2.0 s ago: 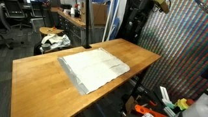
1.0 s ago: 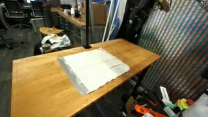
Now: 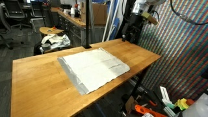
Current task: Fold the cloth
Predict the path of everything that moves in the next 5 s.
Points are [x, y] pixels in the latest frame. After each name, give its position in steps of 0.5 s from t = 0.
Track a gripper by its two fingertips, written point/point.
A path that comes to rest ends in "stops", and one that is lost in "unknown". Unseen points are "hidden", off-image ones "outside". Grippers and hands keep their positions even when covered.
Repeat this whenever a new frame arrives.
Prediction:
gripper: [131, 43]/[124, 42] [127, 52]/[120, 51] [128, 58]/[121, 57] [127, 61]/[121, 60] [125, 64]/[120, 63] [123, 65]/[119, 65] [121, 66]/[120, 66] [117, 63]/[116, 63] [112, 59]/[112, 59] [113, 56]/[113, 56] [117, 60]/[117, 60]

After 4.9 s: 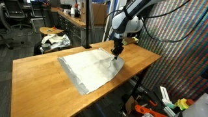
white cloth: [94, 68] [94, 68] [94, 68] [92, 68] [90, 69] [89, 70] [88, 70] [88, 71] stops
gripper: [116, 59]/[116, 59] [117, 61]/[117, 61] [113, 63]/[113, 63] [108, 64]/[107, 64] [104, 65]/[104, 65] [100, 67]/[100, 67] [97, 70]/[96, 70] [94, 74]/[94, 74] [92, 77]/[91, 77] [90, 78]/[90, 78] [87, 72]/[86, 72]

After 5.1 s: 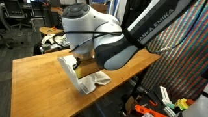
gripper: [87, 71]/[86, 71] [86, 64]/[86, 65] [92, 73]/[87, 75] [98, 75]/[89, 84] [105, 67]/[97, 74] [109, 64]/[102, 70] [110, 70]/[105, 75] [111, 73]/[107, 79] [111, 72]/[107, 78] [116, 70]/[113, 78] [117, 69]/[114, 77]

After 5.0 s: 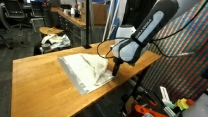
gripper: [117, 69]/[114, 77] [117, 62]/[113, 68] [116, 61]/[109, 67] [116, 60]/[109, 65] [116, 59]/[110, 65] [111, 48]/[106, 53] [110, 51]/[104, 54] [109, 55]/[103, 56] [106, 57]/[100, 59] [103, 58]/[101, 58] [99, 58]/[98, 58]

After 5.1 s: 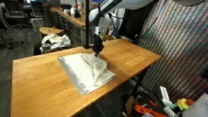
gripper: [97, 56]/[96, 57] [93, 49]/[92, 49] [85, 50]/[83, 51] [93, 52]/[86, 56] [96, 56]/[88, 61] [98, 57]/[90, 61] [96, 59]/[92, 61] [97, 58]/[91, 61] [99, 57]/[91, 59] [97, 58]/[94, 59] [95, 57]/[95, 57]

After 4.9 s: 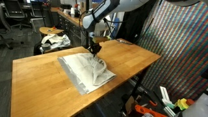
gripper: [95, 57]/[95, 58] [94, 55]/[93, 55] [88, 52]/[87, 52] [79, 53]/[79, 53] [74, 52]/[74, 52] [76, 48]/[75, 48] [73, 49]/[73, 49] [72, 51]/[67, 53] [71, 43]/[60, 47] [77, 46]/[67, 52] [80, 52]/[70, 58]

